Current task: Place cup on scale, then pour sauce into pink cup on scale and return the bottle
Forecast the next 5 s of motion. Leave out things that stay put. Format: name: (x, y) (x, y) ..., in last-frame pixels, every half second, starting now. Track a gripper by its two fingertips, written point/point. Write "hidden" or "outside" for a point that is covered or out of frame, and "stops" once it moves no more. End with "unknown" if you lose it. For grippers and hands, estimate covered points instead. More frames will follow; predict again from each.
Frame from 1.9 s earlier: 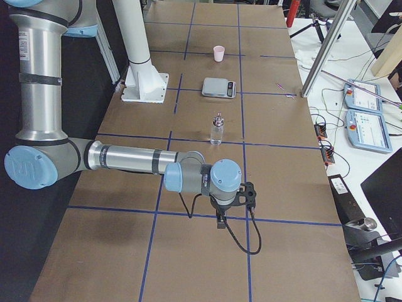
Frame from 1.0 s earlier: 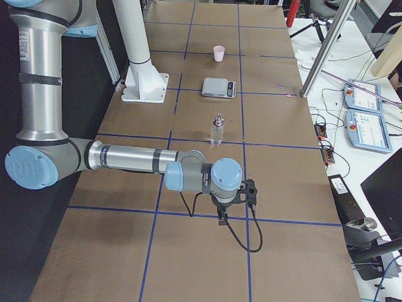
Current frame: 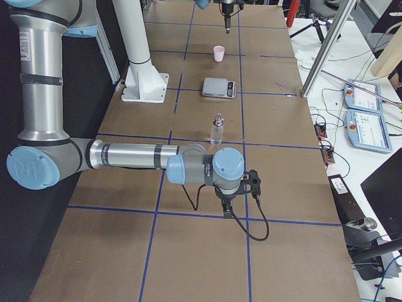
pink cup: (219, 53) (219, 53) (219, 53) (219, 53) (219, 53) (219, 55) (219, 57) (219, 59) (218, 68) (218, 76) (217, 78)
robot's left gripper: (228, 28)/(229, 33) (220, 38)/(222, 43) (218, 43)/(219, 48) (218, 46)/(219, 52) (218, 50)/(219, 52) (218, 49)/(218, 49) (219, 44)/(219, 44) (217, 56)/(217, 56) (216, 67)/(217, 67) (216, 73)/(216, 73) (215, 74)/(216, 74)
robot's right gripper: (224, 189)/(226, 212) (225, 188)/(228, 211) (226, 186)/(229, 209) (229, 185)/(232, 207) (230, 184)/(234, 207) (231, 183)/(235, 206) (231, 183)/(235, 205) (232, 182)/(235, 205) (232, 182)/(236, 204) stops

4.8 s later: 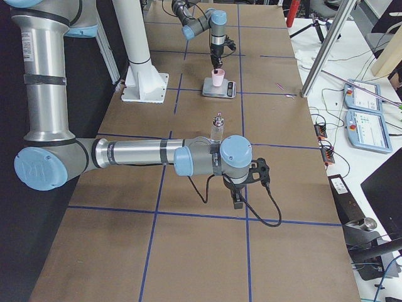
robot's left gripper: (216, 74)/(216, 74) (213, 69)/(216, 73) (217, 43)/(221, 48) (227, 24)/(230, 30) (236, 7)/(237, 14) outside/(241, 4) outside/(236, 1) outside/(235, 5) stops
robot's right gripper: (232, 180)/(237, 203) (233, 175)/(238, 197) (236, 155)/(240, 177) (226, 111)/(226, 129) (216, 97)/(214, 112) (205, 107)/(203, 121) (206, 119)/(205, 133) (211, 122)/(210, 135) (213, 125)/(213, 137) (214, 127)/(214, 139) (215, 129)/(215, 141)

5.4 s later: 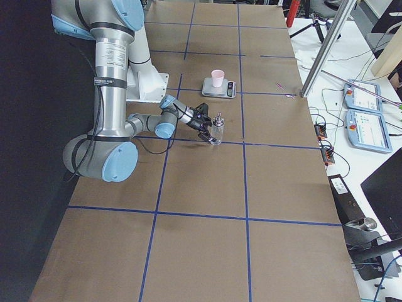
clear glass sauce bottle: (217, 131) (217, 131) (217, 131) (217, 131) (217, 128) (218, 125) (220, 113) (223, 98) (226, 85) (229, 82) (231, 83)
robot's right gripper: (216, 129)/(216, 141) (218, 128)/(217, 140) (218, 128)/(218, 140) (219, 128)/(218, 139) (220, 130)/(220, 138) (221, 123)/(221, 132) (222, 115)/(224, 122) (224, 100)/(228, 104) (228, 88)/(233, 90) (232, 85)/(237, 85) (234, 90)/(237, 88)

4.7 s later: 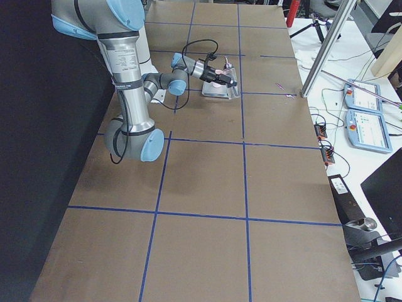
robot's right gripper: (233, 87)/(237, 86) (233, 91)/(237, 88) (231, 89)/(234, 83) (232, 88)/(234, 80) (232, 86)/(234, 76) (234, 82)/(235, 71) (235, 80)/(236, 68) (235, 80)/(236, 68) (235, 82)/(236, 71) (233, 83)/(235, 74) (232, 82)/(234, 76)

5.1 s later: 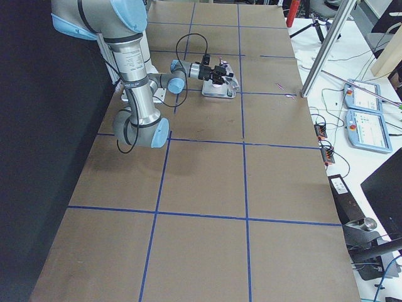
clear glass sauce bottle: (229, 76) (227, 74) (226, 72) (228, 87) (230, 101) (228, 117) (227, 123) (225, 127) (223, 129) stops
robot's right gripper: (232, 82)/(234, 76) (230, 79)/(232, 76) (229, 76)/(231, 79) (232, 87)/(233, 93) (233, 105)/(232, 111) (233, 117)/(230, 124) (230, 126)/(227, 136) (227, 129)/(225, 138) stops

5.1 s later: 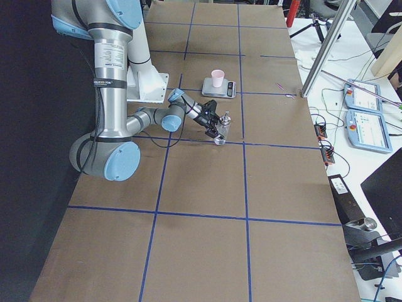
robot's right gripper: (225, 130)/(223, 138) (225, 130)/(224, 138) (225, 130)/(223, 138) (225, 129)/(223, 139) (224, 127)/(222, 139) (223, 129)/(220, 141) (216, 127)/(213, 139) (206, 121)/(203, 132) (194, 110)/(190, 121) (204, 95)/(201, 106) (220, 102)/(222, 114)

